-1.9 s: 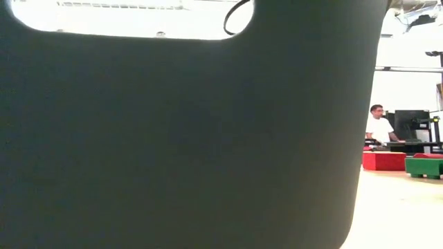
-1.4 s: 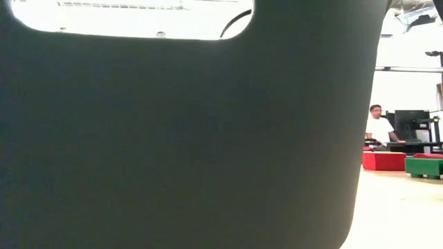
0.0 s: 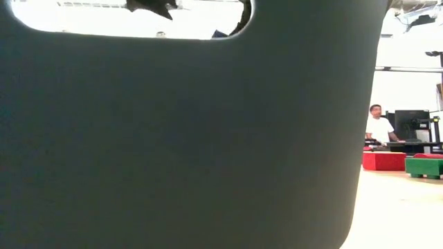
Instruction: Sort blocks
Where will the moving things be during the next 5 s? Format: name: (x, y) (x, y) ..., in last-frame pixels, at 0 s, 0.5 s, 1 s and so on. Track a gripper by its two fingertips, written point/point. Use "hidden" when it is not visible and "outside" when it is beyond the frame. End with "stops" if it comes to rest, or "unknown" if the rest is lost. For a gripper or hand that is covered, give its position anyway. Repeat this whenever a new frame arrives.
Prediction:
small blue block: (220, 43) (222, 16) (224, 8) (225, 6) (221, 6) (217, 10) hidden hidden hidden hidden hidden
right gripper: (221, 42)/(226, 47) (217, 13)/(224, 18) (217, 4)/(225, 9) (219, 1)/(227, 6) (216, 1)/(224, 3) (211, 3)/(220, 7) outside outside outside outside (374, 145)/(360, 145)

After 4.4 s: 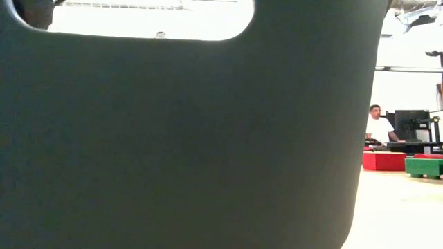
yellow rectangular block: hidden hidden hidden (365, 148) hidden (227, 19) (223, 22) hidden hidden hidden hidden
left gripper: outside outside outside outside (200, 39)/(194, 50) (210, 34)/(203, 46) (223, 26)/(219, 33) outside outside outside outside
right gripper: outside (374, 145)/(360, 145) (383, 156)/(370, 155) (367, 150)/(358, 149) outside (226, 9)/(233, 20) (223, 11)/(228, 23) (226, 15)/(232, 27) (237, 19)/(244, 32) outside outside

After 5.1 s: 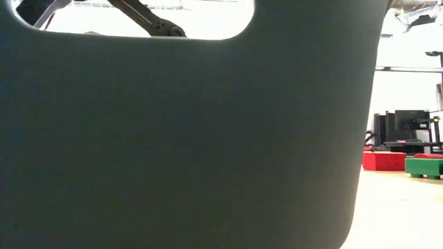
red rectangular block: (384, 161) (384, 161) (384, 161) (384, 161) (384, 161) hidden hidden hidden (202, 14) (204, 17) (205, 19)
left gripper: outside outside outside outside outside outside (211, 33)/(200, 49) (222, 15)/(208, 38) (229, 3)/(215, 29) (221, 13)/(213, 32) (214, 21)/(212, 33)
right gripper: outside outside outside (381, 154)/(366, 152) (389, 171)/(374, 166) outside outside outside (207, 17)/(204, 19) (209, 21)/(209, 21) (210, 24)/(213, 22)

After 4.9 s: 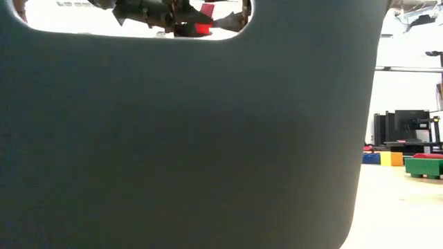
left gripper: (214, 21)/(212, 33) outside outside outside outside outside (229, 23)/(220, 38) (239, 16)/(233, 35) (221, 39)/(204, 53) (220, 48)/(206, 62) (215, 51)/(202, 65)
right gripper: (210, 24)/(213, 22) outside outside outside outside outside outside outside outside (391, 131)/(370, 129) (365, 142)/(346, 140)

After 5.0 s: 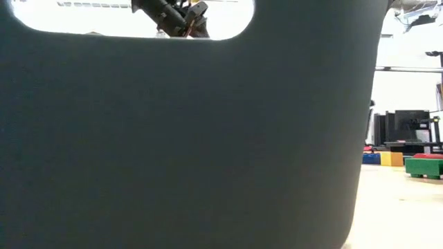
blue studded brick: (370, 159) (370, 159) (370, 159) (370, 159) hidden hidden hidden (213, 24) (146, 15) hidden hidden
left gripper: (215, 51)/(202, 65) outside outside outside outside (231, 32)/(226, 50) (230, 29)/(226, 45) (228, 26)/(226, 40) (153, 14)/(142, 23) outside outside
right gripper: (365, 142)/(346, 140) outside outside (367, 163)/(356, 163) outside outside outside (230, 3)/(230, 27) outside outside outside

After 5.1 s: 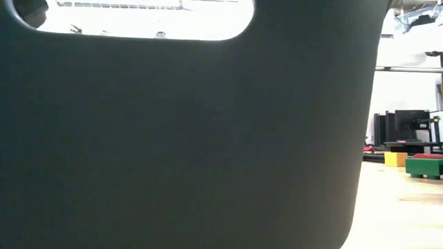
green studded brick: (425, 168) (425, 168) (425, 168) (421, 167) (411, 165) (401, 163) hidden hidden (197, 14) hidden hidden
left gripper: outside (127, 19)/(136, 7) (142, 36)/(141, 25) (147, 41)/(138, 42) (151, 36)/(142, 41) (154, 32)/(145, 40) (177, 30)/(173, 39) (179, 37)/(159, 46) (170, 44)/(152, 53) stops
right gripper: outside (368, 123)/(353, 121) (383, 137)/(368, 135) (403, 155)/(390, 152) (402, 163)/(394, 159) (401, 171)/(397, 167) outside outside (202, 6)/(197, 17) (181, 50)/(173, 43) outside

